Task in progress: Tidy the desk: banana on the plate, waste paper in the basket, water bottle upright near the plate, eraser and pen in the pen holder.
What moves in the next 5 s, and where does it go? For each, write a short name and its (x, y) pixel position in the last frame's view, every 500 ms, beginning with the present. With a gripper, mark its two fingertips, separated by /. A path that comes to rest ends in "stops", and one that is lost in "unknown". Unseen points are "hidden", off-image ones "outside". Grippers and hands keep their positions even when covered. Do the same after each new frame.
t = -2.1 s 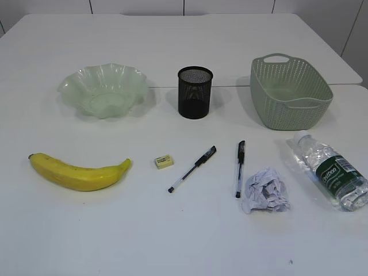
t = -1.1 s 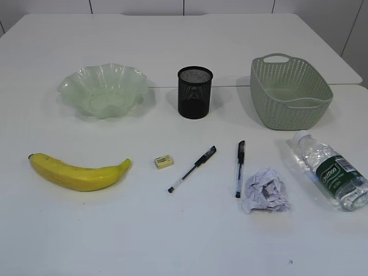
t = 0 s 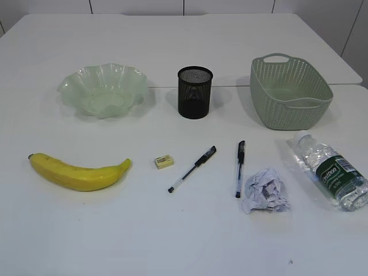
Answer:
robot's left gripper: outside outside outside outside outside outside outside outside outside (40, 136)/(49, 169) (44, 145)/(53, 173)

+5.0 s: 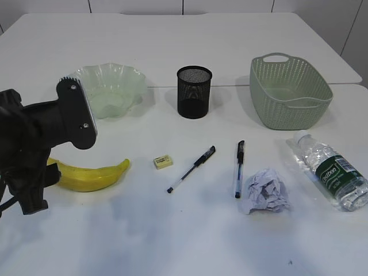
robot's left gripper: (45, 145)/(53, 174) (57, 150)/(59, 178) (58, 143)/(57, 170) (55, 145)/(55, 173) (68, 157)/(69, 185) (69, 157)/(70, 185) (78, 161)/(79, 193) (81, 159)/(80, 190) (68, 152)/(69, 183) (77, 166)/(77, 196) (86, 171)/(85, 201)

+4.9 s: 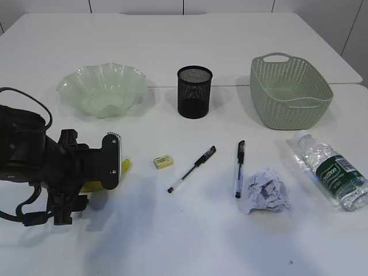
yellow banana: (79, 176) (80, 177) (81, 178) (81, 179) (82, 178) (92, 163) (101, 133) (110, 90) (109, 48) (107, 30) (104, 43)
robot's left gripper: (85, 170)/(84, 200) (91, 171)/(90, 201) (91, 177)/(90, 198) (91, 178)/(90, 197) (92, 179)/(91, 196) (103, 158)/(105, 173) (114, 125)/(120, 139) (124, 85)/(132, 98) (141, 25)/(151, 38) outside (98, 20)/(112, 24)

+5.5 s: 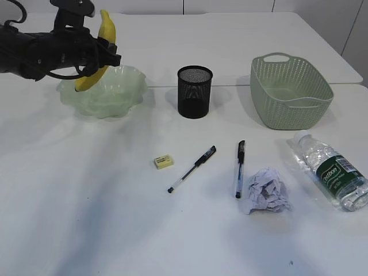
yellow banana: (101, 56) (100, 67) (99, 78) (98, 82) (98, 81) (97, 86) (96, 95) (95, 100) stops
pale green wavy plate: (103, 90) (99, 92) (94, 95) (93, 95) stops
robot's left gripper: (100, 44)/(112, 48) (100, 63)/(112, 66) (100, 71)/(112, 75) (100, 72)/(111, 76) (99, 71)/(112, 75) (98, 68)/(113, 73) (99, 60)/(114, 64) (92, 28)/(109, 31) outside outside outside

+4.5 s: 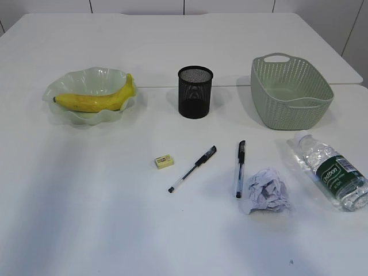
crumpled white paper: (266, 192) (266, 192) (266, 192) (266, 192) (266, 192) (266, 192) (266, 192) (266, 194) (266, 190) (257, 148) (248, 105)
robot's right gripper: outside outside (328, 158)/(360, 149) (266, 172)/(295, 166) (262, 176)/(290, 168) (250, 179)/(277, 171) (250, 183)/(275, 173) (250, 193)/(275, 183) (255, 186)/(268, 180) (262, 183)/(263, 183) (247, 131)/(247, 131)

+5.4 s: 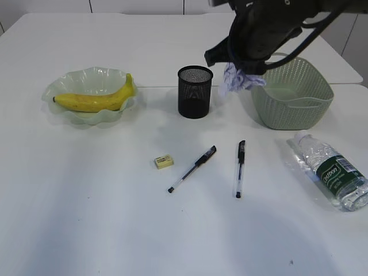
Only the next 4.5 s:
crumpled white paper: (241, 75) (277, 45) (289, 52) (287, 68) (288, 81) (289, 97) stops
robot's right gripper: (235, 67)/(236, 66) (279, 25)/(280, 25) (294, 41)/(294, 41) (283, 61)/(284, 61) (281, 49)/(294, 44) (281, 45)/(294, 38) (310, 28)/(327, 24) (328, 39)/(343, 36) (338, 34)/(354, 30) (356, 5)/outside

